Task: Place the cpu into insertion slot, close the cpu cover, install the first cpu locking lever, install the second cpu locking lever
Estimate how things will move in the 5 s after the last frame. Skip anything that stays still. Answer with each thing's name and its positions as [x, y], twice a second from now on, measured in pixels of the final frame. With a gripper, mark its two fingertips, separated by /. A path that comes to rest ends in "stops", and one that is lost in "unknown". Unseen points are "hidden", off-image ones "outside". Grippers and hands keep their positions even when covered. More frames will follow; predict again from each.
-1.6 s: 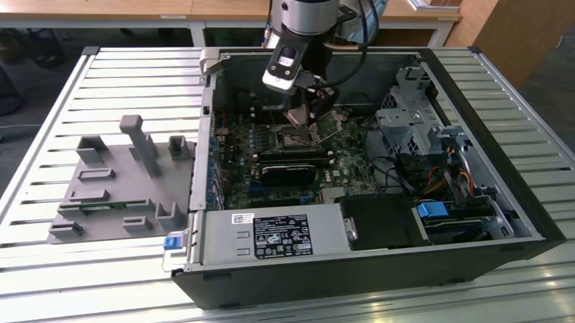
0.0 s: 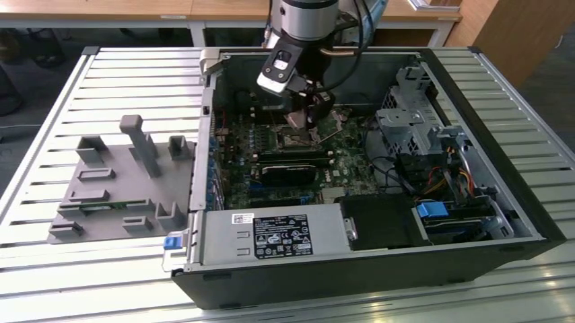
silver CPU chip: [300, 118] [300, 120] [300, 121] [299, 122] [299, 122] [299, 123] [299, 123] [298, 124] [298, 126] stops
gripper: [308, 135]/[297, 119] [307, 137]/[298, 121] [306, 139]/[299, 123] [305, 140]/[299, 124] [304, 137]/[299, 121] [303, 138]/[298, 122] [301, 138]/[298, 122] [300, 138]/[297, 123] [299, 141]/[296, 126] stops

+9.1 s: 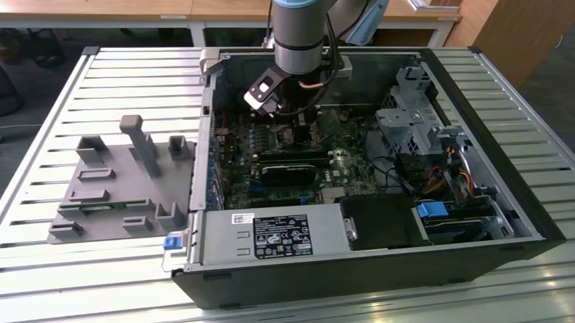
gripper: [297, 151]/[294, 133] [297, 149]/[294, 131] [297, 146]/[295, 133] [297, 142]/[296, 136] [297, 139]/[296, 139] stops

